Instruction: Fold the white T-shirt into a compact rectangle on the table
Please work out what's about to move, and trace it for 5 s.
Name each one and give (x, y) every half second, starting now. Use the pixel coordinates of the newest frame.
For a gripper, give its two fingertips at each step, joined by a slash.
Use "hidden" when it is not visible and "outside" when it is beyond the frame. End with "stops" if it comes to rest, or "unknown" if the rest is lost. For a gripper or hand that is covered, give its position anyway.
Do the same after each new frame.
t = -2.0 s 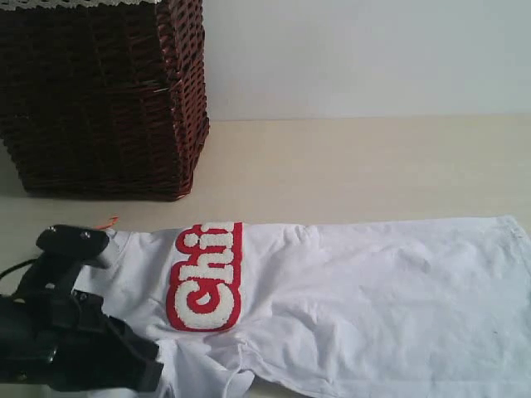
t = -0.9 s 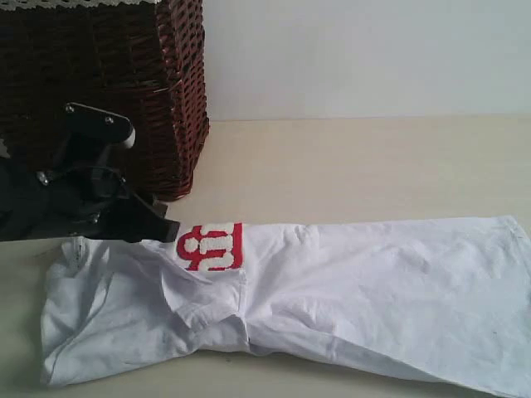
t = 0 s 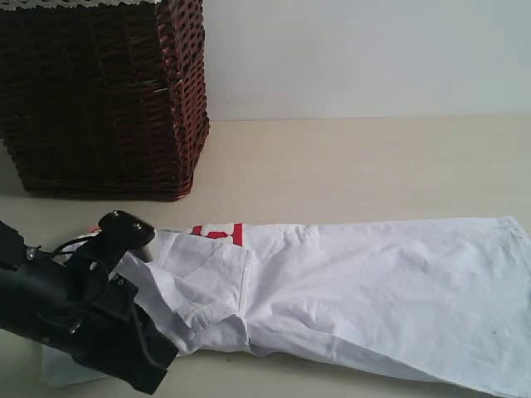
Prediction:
robot's left gripper: (174, 357)/(174, 357) (179, 341)/(179, 342) (192, 277)/(193, 278) (209, 271)/(210, 271) (218, 231)/(219, 232) (157, 197)/(158, 197) (97, 270)/(126, 269) (55, 290)/(114, 282) (38, 295)/(109, 284) (46, 323)/(115, 306) (83, 314)/(89, 313)

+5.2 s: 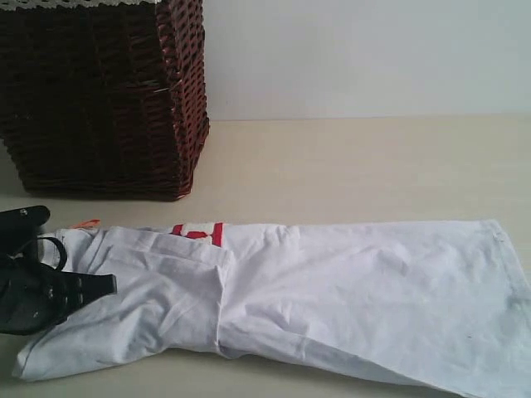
white T-shirt with red lettering: (284, 298) (291, 298) (292, 298) (296, 298) stops
robot's left gripper: (59, 308)/(66, 306) (58, 319)/(112, 306) (45, 315)/(103, 302) (43, 303)/(109, 286) (47, 280)/(114, 260) (51, 285)/(117, 270) (44, 296)/(127, 278) (54, 319)/(137, 308) (28, 311)/(115, 300) (33, 312)/(119, 299) (53, 318)/(128, 313)

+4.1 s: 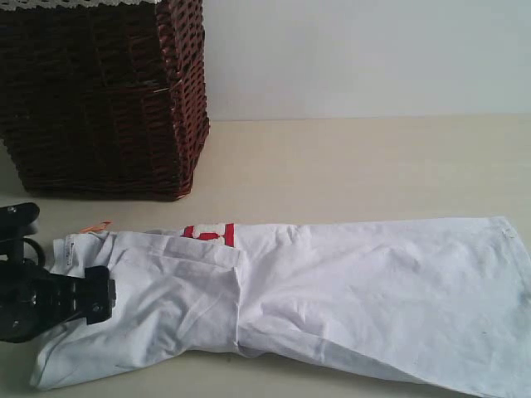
white T-shirt with red lettering: (296, 298) (296, 298) (296, 298) (296, 298) (274, 300) (276, 300) (270, 299) (264, 296) (298, 295) (334, 286) (305, 283)
robot's left gripper: (28, 315)/(114, 298) (34, 316)/(119, 307) (65, 317)/(119, 314) (83, 314)/(89, 313) (48, 310)/(54, 309) (34, 318)/(90, 308) (59, 318)/(72, 317) (31, 266)/(45, 265) (132, 250)/(143, 254) (198, 211)/(208, 215) (98, 232)/(110, 232)

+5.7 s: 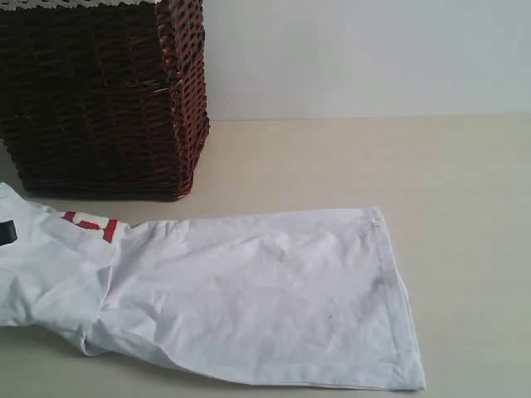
white T-shirt with red lettering: (184, 292) (156, 291) (165, 292) (227, 297) (290, 302) (314, 306) (320, 308) stops
robot's left gripper: outside outside outside/(7, 158) (258, 207)/(270, 209) (355, 282)/(367, 287) (367, 281)/(417, 301) (421, 272)/(438, 279) outside (329, 44)/(330, 45) (34, 91)/(35, 91) outside

